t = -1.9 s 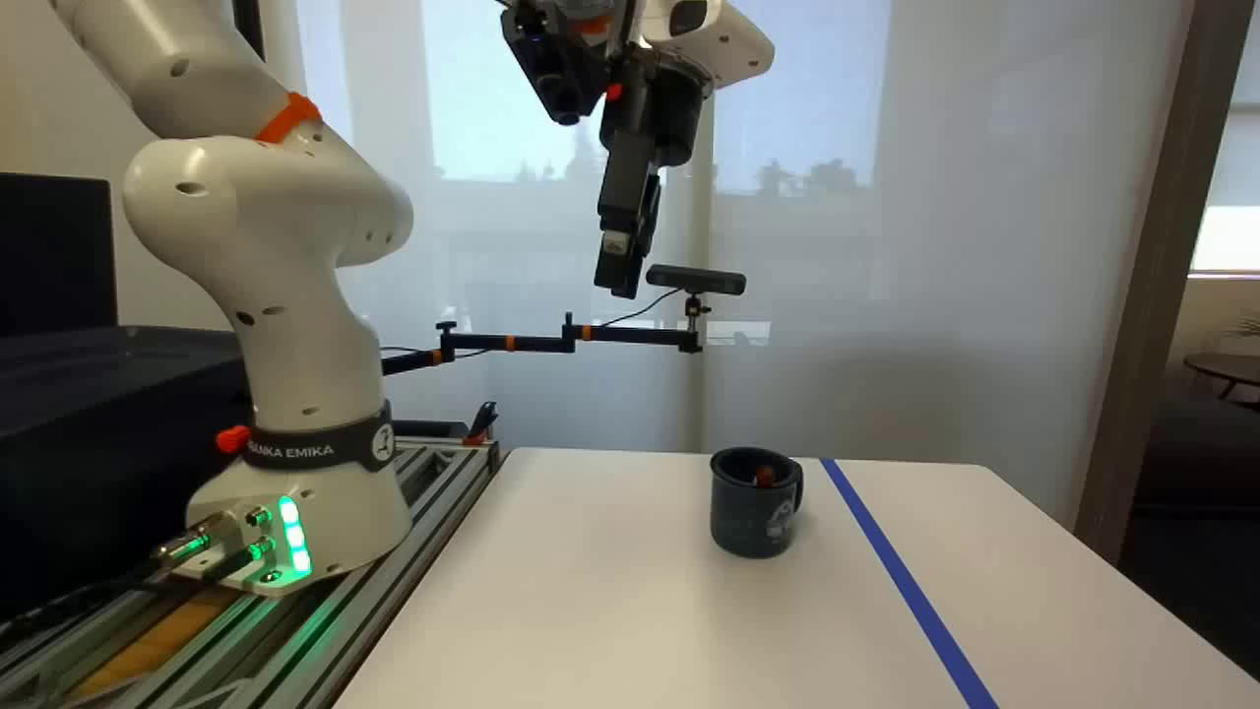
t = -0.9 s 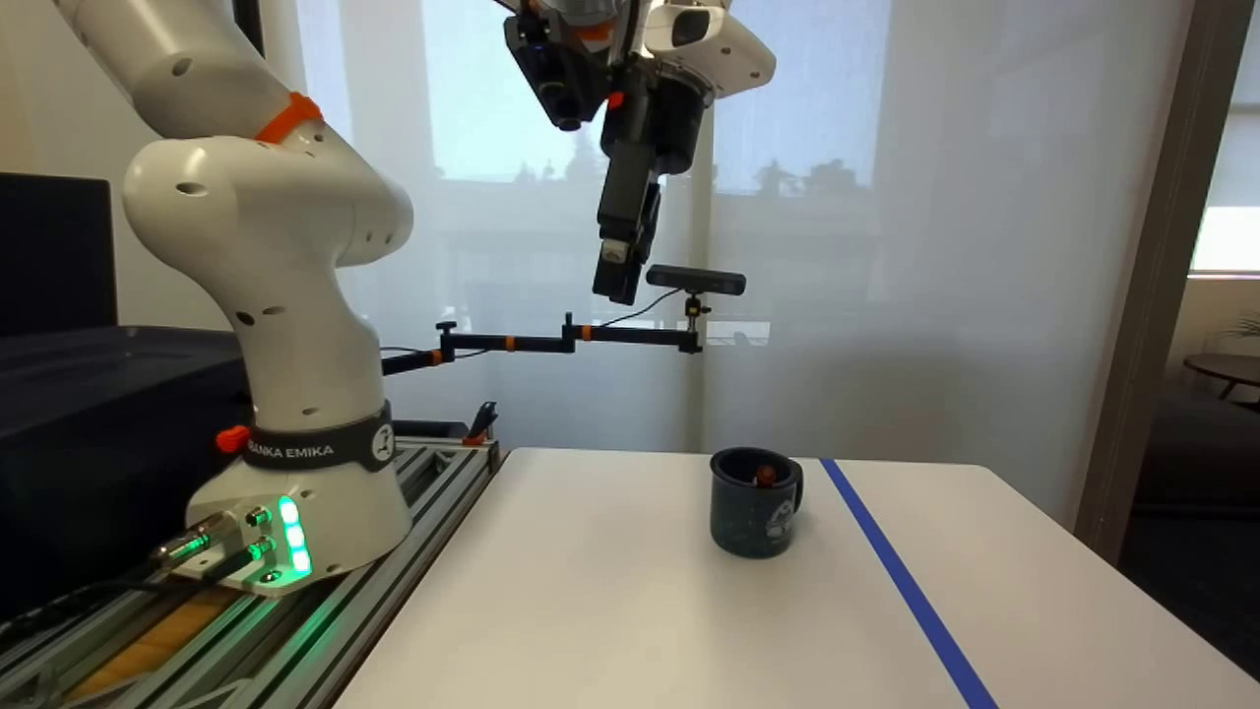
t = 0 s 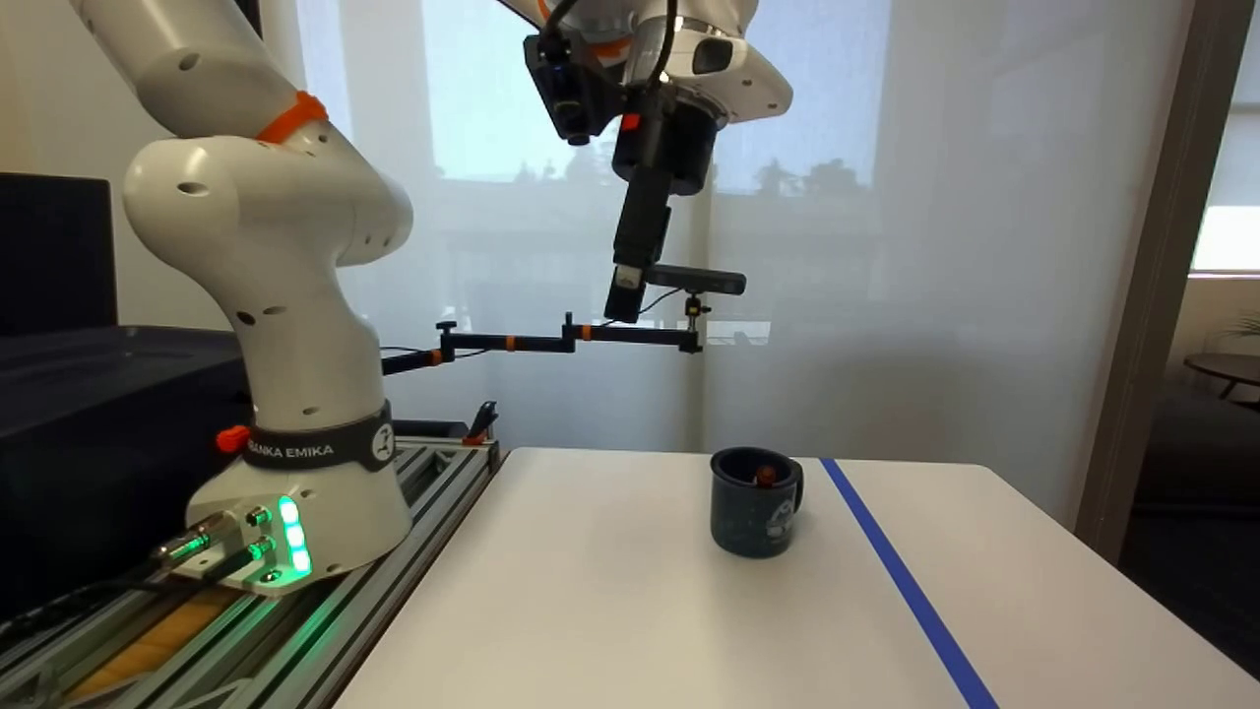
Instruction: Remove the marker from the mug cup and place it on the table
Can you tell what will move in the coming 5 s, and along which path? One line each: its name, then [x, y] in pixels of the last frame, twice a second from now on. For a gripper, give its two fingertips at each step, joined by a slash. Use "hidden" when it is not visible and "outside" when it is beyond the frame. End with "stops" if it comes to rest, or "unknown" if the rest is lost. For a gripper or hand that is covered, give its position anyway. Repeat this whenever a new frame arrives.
gripper: [619, 322]/[623, 323] [707, 329]/[676, 327] [754, 350]/[698, 340] [812, 314]/[732, 324] [834, 362]/[747, 362] [828, 396]/[742, 388] [832, 390]/[746, 383] [808, 399]/[729, 391] [817, 425]/[739, 413] [824, 438]/[748, 423] [789, 432]/[717, 415]

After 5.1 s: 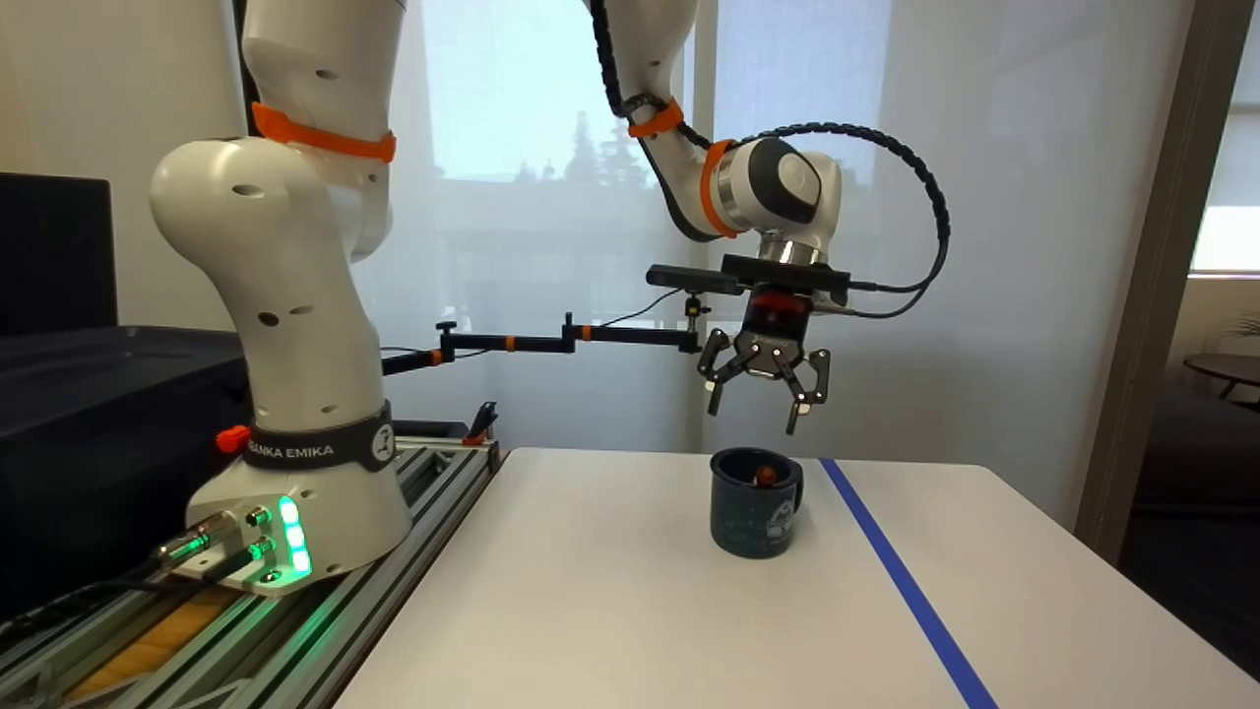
gripper: [789, 433]/[717, 416] [781, 448]/[723, 432] [781, 458]/[724, 442] [797, 470]/[743, 455] [802, 470]/[748, 456] [797, 470]/[757, 459] [797, 468]/[755, 457] [788, 465]/[747, 454] [773, 467]/[732, 455] [768, 478]/[732, 467] [766, 481]/[729, 470]

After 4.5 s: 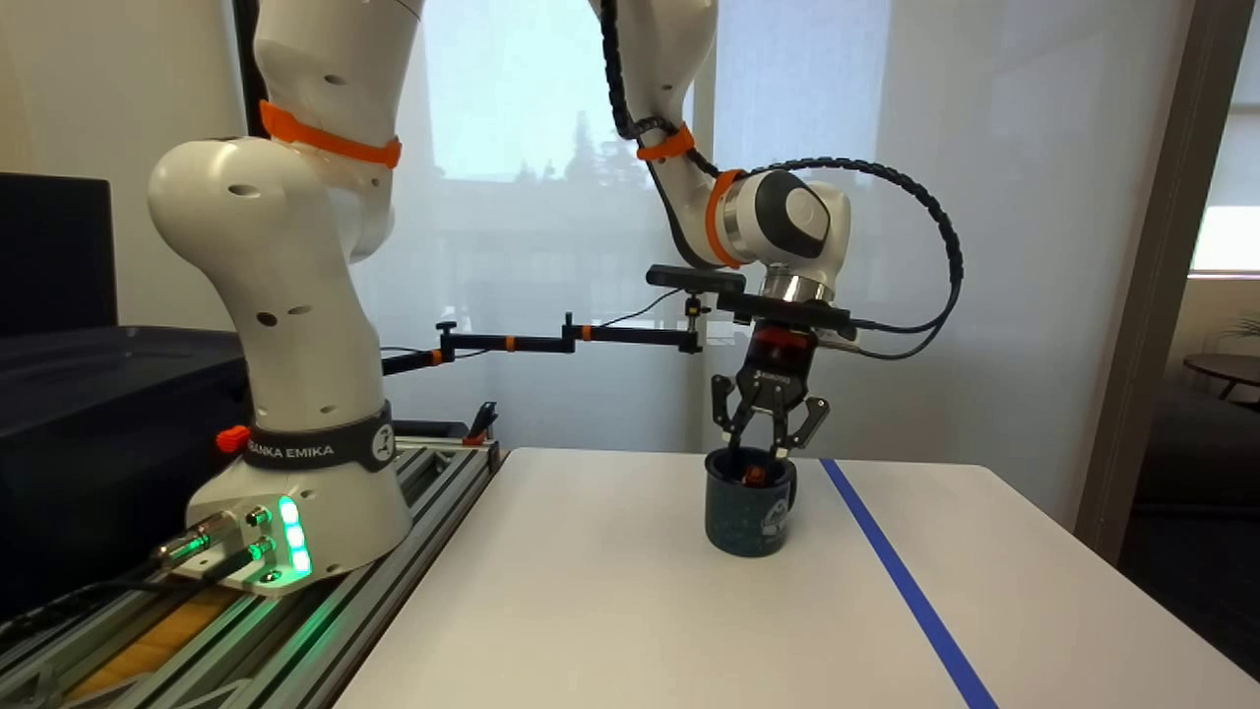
red-capped marker: [750, 498] [746, 496] [743, 495] [729, 465] [715, 431] [704, 418] [707, 491] [711, 565] [713, 609] stops
gripper: [768, 478]/[732, 467] [767, 481]/[729, 469] [752, 480]/[737, 476] [752, 422]/[737, 419] [729, 380]/[714, 378] [707, 396]/[692, 394] [717, 513]/[703, 506] [724, 573]/[710, 564] [702, 604]/[689, 594] [719, 584]/[685, 559] [714, 466]/[660, 435]

